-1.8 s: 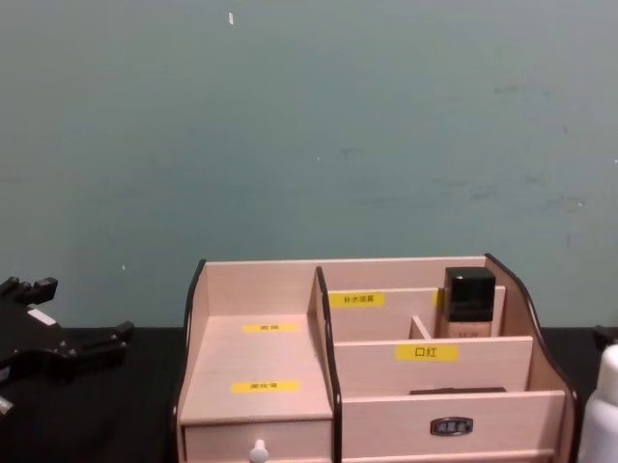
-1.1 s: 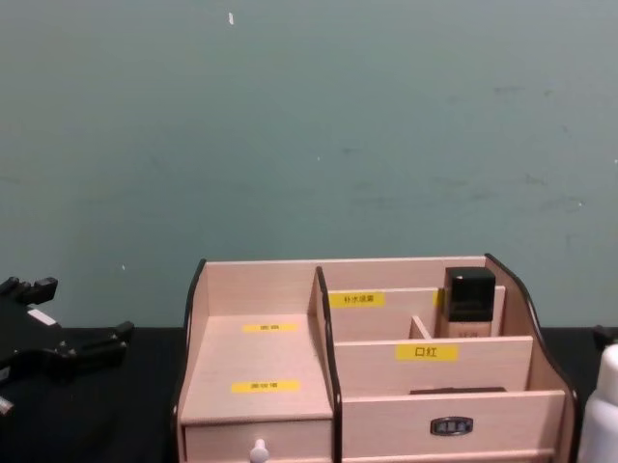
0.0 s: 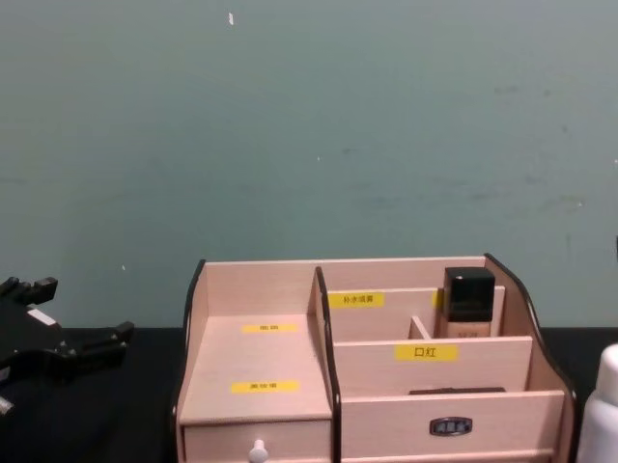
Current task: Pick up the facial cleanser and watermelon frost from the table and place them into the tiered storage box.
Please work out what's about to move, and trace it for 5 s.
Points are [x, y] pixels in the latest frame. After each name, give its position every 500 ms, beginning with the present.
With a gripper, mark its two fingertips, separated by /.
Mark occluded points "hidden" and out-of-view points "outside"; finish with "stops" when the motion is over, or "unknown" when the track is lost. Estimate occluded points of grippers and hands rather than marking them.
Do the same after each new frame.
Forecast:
white spray bottle: [612, 459] [612, 459] [612, 459] [612, 459] [612, 459] [612, 459] [612, 459] [612, 459] [611, 458] [614, 441] [599, 359]
robot's right gripper: outside outside outside outside [600, 458]/outside [573, 440]/outside [571, 441]/outside [576, 432]/outside [581, 427]/[615, 396] [588, 411]/outside [585, 317]/outside

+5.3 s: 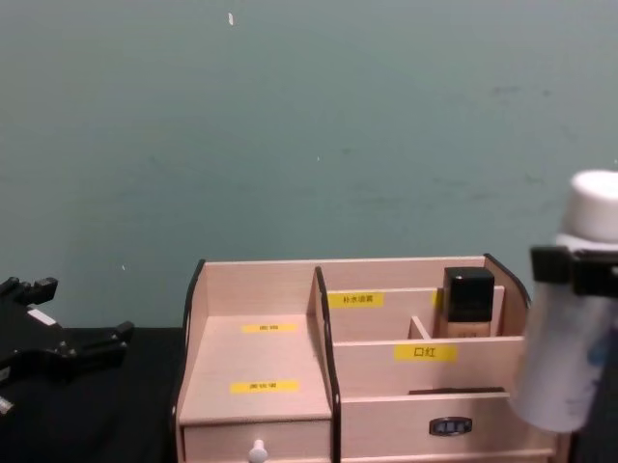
white spray bottle: [574, 302] [480, 257] [421, 242] [398, 240] [394, 244] [392, 259] [389, 276] [387, 293] [378, 305] [368, 308] [368, 308]
robot's right gripper: [542, 263]/[577, 236] [440, 216]/[478, 194] [389, 207]/[428, 189] [367, 205]/[405, 188] [365, 206]/[403, 190] [367, 230]/[404, 214] [361, 267]/[397, 249] [363, 276]/[399, 257] [358, 281]/[404, 257] [358, 269]/[418, 238] [411, 239]/[470, 201]

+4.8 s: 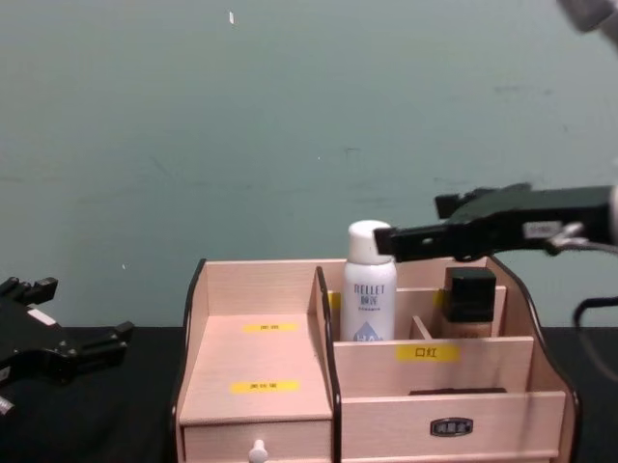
robot's right gripper: [384, 241]/[443, 206] [462, 273]/[526, 226] [529, 428]/[602, 362] outside outside outside outside outside outside outside outside

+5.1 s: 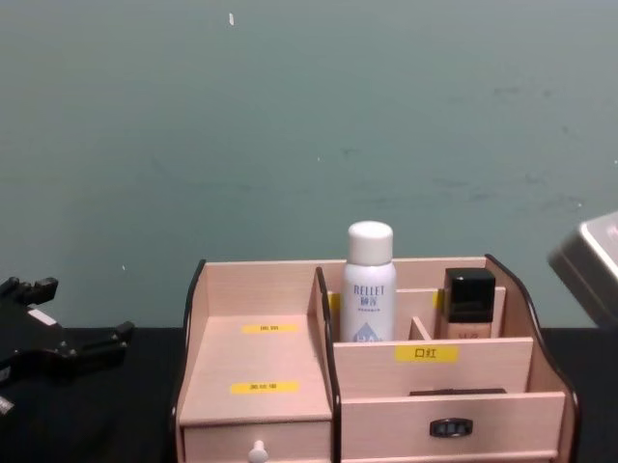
clear jar with blue lid: hidden [460, 461] [403, 437] [312, 374] [272, 338] [279, 334] [280, 335] [280, 341] stops
robot's right gripper: outside outside [391, 448]/[452, 402] [280, 359]/[347, 319] [241, 330]/[306, 298] [255, 317]/[315, 291] [257, 323]/[315, 297] [249, 327]/[321, 294] [257, 294]/[338, 256] [377, 194]/[463, 155] [545, 196]/outside

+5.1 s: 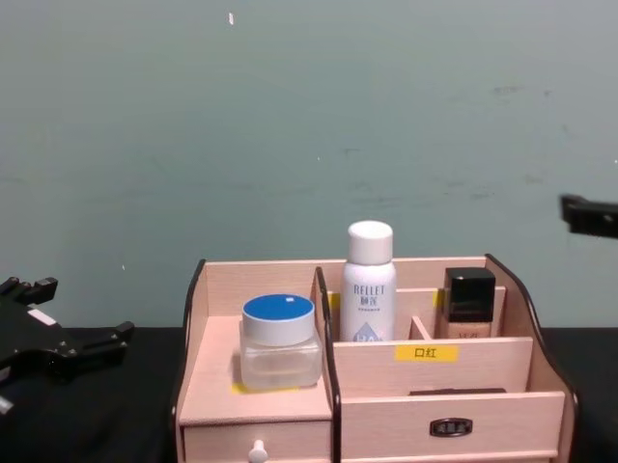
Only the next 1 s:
robot's right gripper: [570, 208]/outside [605, 299]/outside [603, 288]/outside

